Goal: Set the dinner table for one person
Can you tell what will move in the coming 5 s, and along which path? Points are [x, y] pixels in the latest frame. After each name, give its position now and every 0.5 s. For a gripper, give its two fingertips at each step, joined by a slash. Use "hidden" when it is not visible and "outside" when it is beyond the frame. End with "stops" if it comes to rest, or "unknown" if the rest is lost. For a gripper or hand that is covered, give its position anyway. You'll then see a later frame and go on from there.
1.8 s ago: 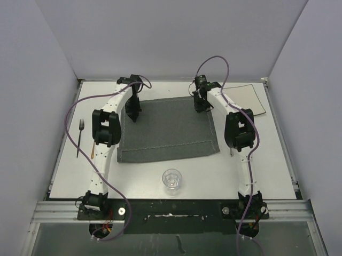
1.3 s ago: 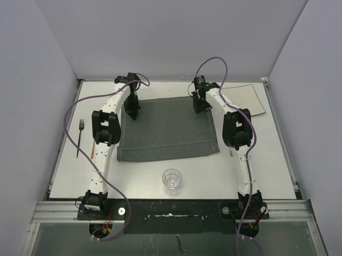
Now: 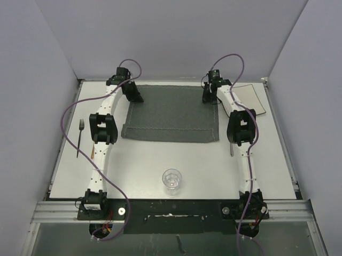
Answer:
robot's left gripper: [142, 101]/[143, 101] [143, 100]/[143, 100] [143, 100]/[143, 100] [143, 102]/[145, 100] [131, 102]/[134, 100] [124, 133]/[127, 131] [124, 134]/[127, 132] [123, 131]/[126, 129] [124, 132]/[127, 130] [125, 130]/[128, 128] [127, 127]/[128, 127]
robot's right gripper: [204, 101]/[205, 102] [204, 99]/[205, 99] [202, 98]/[205, 99] [208, 81]/[216, 83] [218, 126]/[225, 128] [220, 128]/[226, 130] [218, 130]/[224, 130] [218, 127]/[224, 128] [218, 125]/[223, 125] [217, 127]/[222, 128] [216, 125]/[220, 126]

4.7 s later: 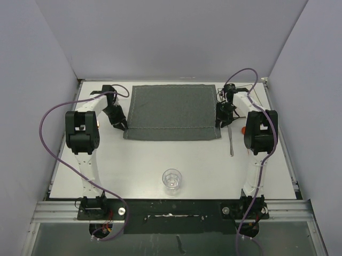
robot's right gripper: [217, 126]/[221, 127] [217, 125]/[219, 125] [216, 124]/[217, 124] [215, 120]/[218, 120] [216, 127]/[220, 127] [219, 125]/[223, 126] [217, 126]/[221, 127] [217, 130]/[219, 130] [215, 130]/[216, 130] [217, 128]/[221, 128] [215, 132]/[220, 132]

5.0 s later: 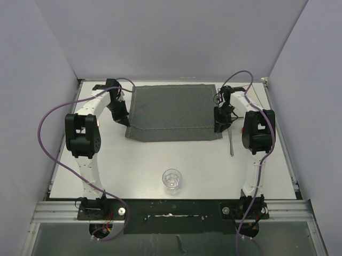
robot's right gripper: [215, 131]/[220, 132] [216, 133]/[218, 133] [218, 130]/[220, 130] [216, 127]/[220, 127] [216, 125]/[220, 126] [216, 126]/[220, 127] [216, 126]/[218, 127] [216, 122]/[217, 122] [215, 124]/[217, 124] [214, 127]/[216, 127] [214, 129]/[217, 128]

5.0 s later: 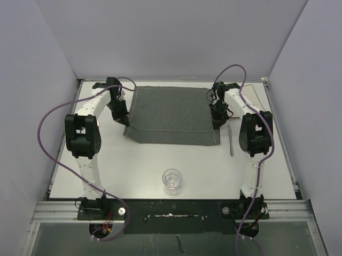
dark grey cloth placemat: [173, 116] [173, 117] [173, 117] [172, 123] [174, 127] [175, 133] [175, 135] stops
robot's left gripper: [129, 126]/[129, 125] [129, 125]/[129, 125] [128, 134]/[129, 134] [130, 159]/[130, 159] [129, 160]/[130, 160] [125, 162]/[126, 162] [125, 164]/[126, 164] [119, 155]/[123, 154] [128, 134]/[128, 134] [136, 130]/[137, 130] [139, 129]/[139, 129]
robot's right gripper: [214, 129]/[217, 128] [214, 134]/[215, 134] [212, 134]/[214, 134] [206, 153]/[208, 153] [217, 164]/[219, 164] [225, 169]/[227, 169] [226, 173]/[227, 173] [217, 149]/[224, 149] [211, 141]/[212, 141] [211, 130]/[212, 130] [212, 130]/[213, 130]

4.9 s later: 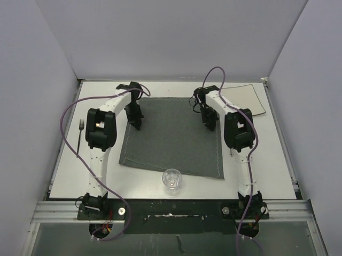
dark grey cloth placemat: [174, 137] [175, 133] [174, 128] [173, 124] stops
robot's left gripper: [139, 129]/[139, 129] [139, 126]/[140, 126] [140, 122]/[140, 122] [138, 117]/[138, 117] [138, 113]/[138, 113] [134, 102]/[135, 102] [149, 134]/[149, 134] [152, 140]/[153, 140] [153, 145]/[154, 145] stops
robot's right gripper: [212, 130]/[213, 130] [212, 126]/[213, 125] [211, 122]/[212, 122] [208, 117]/[209, 117] [208, 117]/[209, 117] [183, 110]/[184, 110] [165, 127]/[166, 127] [166, 134]/[167, 134] [166, 137]/[167, 137] stops

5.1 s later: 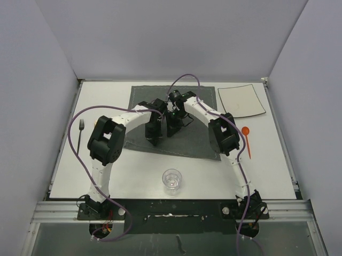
dark grey cloth placemat: [173, 122] [172, 123] [171, 125] [171, 125] [171, 125] [171, 125] [170, 126] [168, 128] stops
robot's left gripper: [156, 145]/[156, 145] [155, 149]/[156, 149] [153, 156]/[153, 156] [146, 156]/[147, 156] [138, 149]/[139, 149] [139, 146]/[140, 146] [138, 150]/[138, 150] [133, 157]/[134, 157] [131, 152]/[131, 152] [137, 136]/[138, 136] [137, 127]/[137, 127]
robot's right gripper: [168, 137]/[169, 137] [167, 137]/[168, 137] [167, 137]/[168, 137] [167, 137]/[168, 137] [167, 137]/[168, 137] [167, 137]/[168, 137] [167, 137]/[167, 137] [166, 138]/[167, 138] [166, 138]/[167, 138] [176, 135]/[177, 135] [200, 129]/[201, 129]

